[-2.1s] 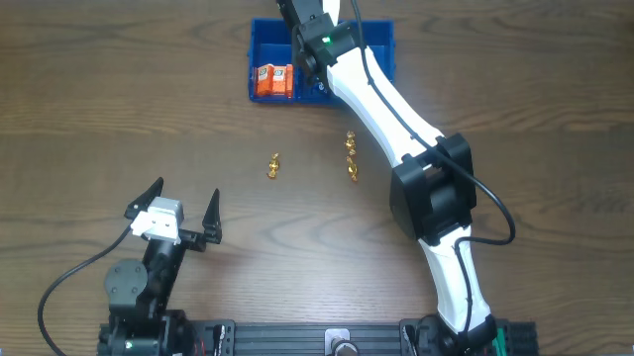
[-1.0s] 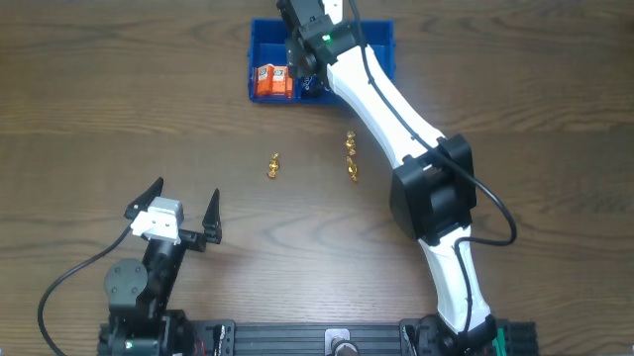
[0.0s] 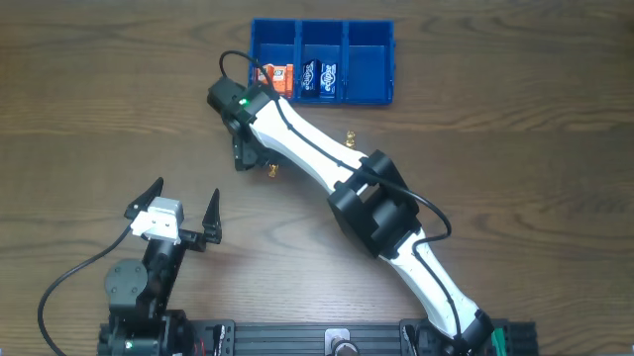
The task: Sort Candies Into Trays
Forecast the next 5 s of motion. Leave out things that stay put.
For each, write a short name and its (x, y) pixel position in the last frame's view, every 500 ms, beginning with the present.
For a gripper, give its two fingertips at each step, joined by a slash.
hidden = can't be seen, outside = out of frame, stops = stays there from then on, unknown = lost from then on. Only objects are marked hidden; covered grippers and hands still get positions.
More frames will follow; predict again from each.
robot's right gripper: (255, 157)/(298, 153) (251, 157)/(295, 155) (252, 158)/(296, 159) (262, 158)/(282, 159) (266, 158)/(276, 159) (268, 158)/(274, 159) (319, 62)/(326, 63) (367, 34)/(374, 35) (369, 42)/(375, 43) (367, 46)/(375, 47) (349, 48)/(396, 53)

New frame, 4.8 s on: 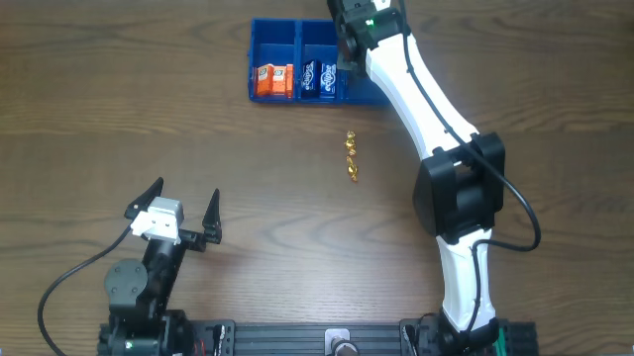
robot's right gripper: (361, 49)/(383, 52) (352, 57)/(398, 60) (338, 127)/(388, 124) (329, 164)/(374, 163) (328, 163)/(371, 163) (332, 165)/(369, 165) (348, 164)/(354, 164) (355, 143)/(361, 143) (377, 10)/(385, 11) (360, 37)/(383, 38) (351, 48)/(398, 50)

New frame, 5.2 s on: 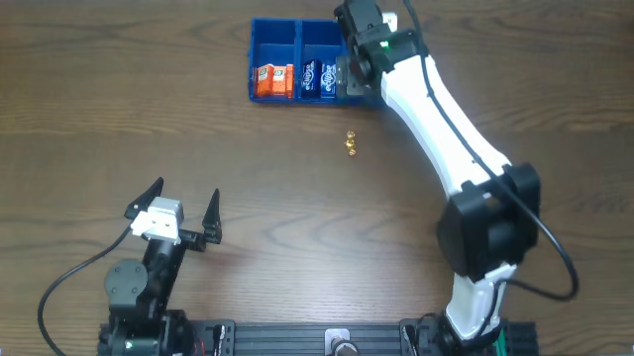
robot's right gripper: (354, 74)/(404, 74) (326, 126)/(372, 123) (330, 135)/(374, 134) (323, 137)/(366, 139) (328, 137)/(371, 141) (343, 136)/(364, 138) (353, 136)/(358, 136) (353, 127)/(359, 128) (379, 16)/(387, 17) (372, 43)/(379, 43) (349, 41)/(396, 44)

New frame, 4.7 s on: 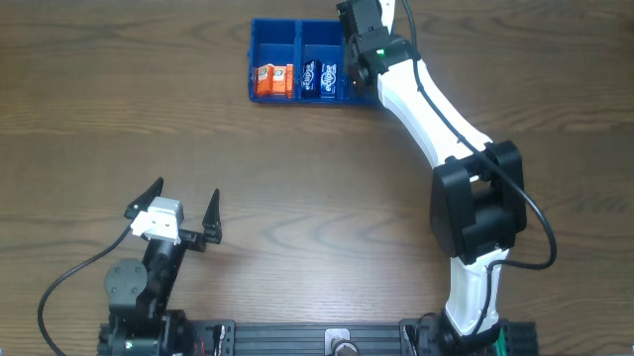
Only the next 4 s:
robot's right gripper: (360, 41)/(389, 43) (352, 50)/(398, 52) (452, 14)/(515, 26) (457, 89)/(521, 96) (462, 147)/(520, 152) (460, 166)/(517, 171) (445, 177)/(499, 179) stops

